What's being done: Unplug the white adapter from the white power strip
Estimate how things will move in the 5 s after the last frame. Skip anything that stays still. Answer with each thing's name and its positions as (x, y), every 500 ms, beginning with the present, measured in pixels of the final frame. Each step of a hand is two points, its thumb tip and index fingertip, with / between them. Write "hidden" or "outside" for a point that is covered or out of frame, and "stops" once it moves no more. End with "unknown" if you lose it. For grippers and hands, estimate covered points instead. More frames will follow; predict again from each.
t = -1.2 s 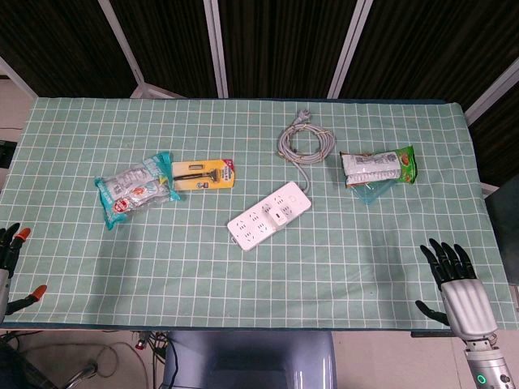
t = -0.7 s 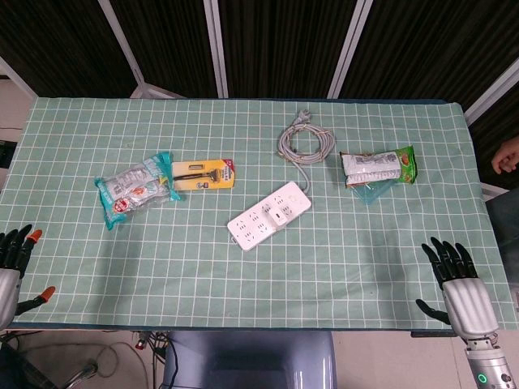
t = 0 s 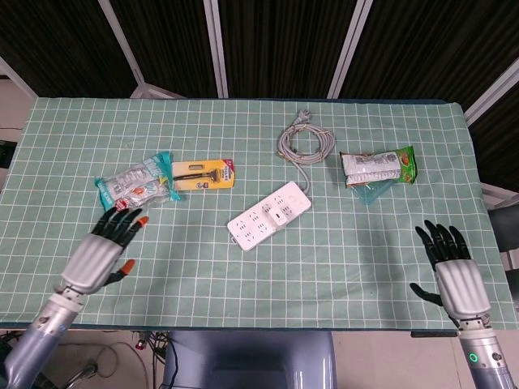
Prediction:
left robot hand: (133, 261)/(147, 218) (214, 263)/(238, 235) (230, 265)/(253, 239) (232, 264)/(253, 240) (235, 263)/(255, 239) (237, 263)/(257, 238) (239, 263)/(259, 238) stops
right robot hand: (411, 284)/(416, 227) (393, 262)/(392, 204) (378, 252)/(373, 193) (361, 246)/(350, 189) (338, 241)/(318, 191) (313, 241)/(290, 203) (298, 235)/(275, 199) (291, 231)/(271, 197) (289, 231)/(270, 198) stops

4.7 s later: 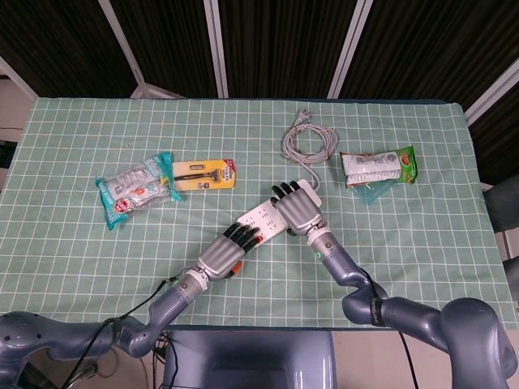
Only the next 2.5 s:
left robot hand: (241, 263)/(262, 238) (241, 263)/(262, 238) (241, 263)/(263, 239) (240, 263)/(260, 237) (224, 250)/(241, 218) (185, 233)/(195, 193)
right robot hand: (288, 230)/(271, 199) (287, 228)/(274, 201) (289, 226)/(275, 198) (295, 216)/(280, 186) (314, 211)/(302, 179) (349, 216)/(339, 177)

